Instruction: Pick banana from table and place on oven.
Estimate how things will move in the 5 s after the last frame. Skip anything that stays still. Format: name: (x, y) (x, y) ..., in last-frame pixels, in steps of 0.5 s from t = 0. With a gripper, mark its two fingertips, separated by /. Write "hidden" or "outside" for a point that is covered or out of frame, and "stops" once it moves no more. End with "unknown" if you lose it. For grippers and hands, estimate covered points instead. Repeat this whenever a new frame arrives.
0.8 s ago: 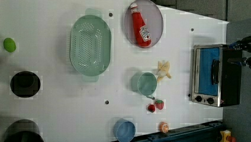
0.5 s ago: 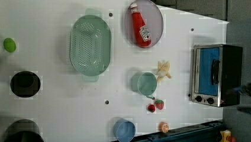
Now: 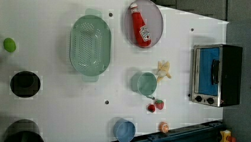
peeled toy banana: (164, 71) (164, 71) (164, 71) (164, 71) (164, 71) (171, 70) (198, 67) (239, 61) (250, 63) (247, 69) (241, 74)
black robot gripper: outside (206, 69)/(213, 86) (178, 69)/(186, 83) (166, 67)/(173, 80) (162, 70)/(168, 79) (165, 72)/(169, 78) (192, 70)/(194, 76) (232, 64)/(239, 73) (246, 62)/(250, 72) (242, 70)/(247, 78) (237, 75)/(241, 82)

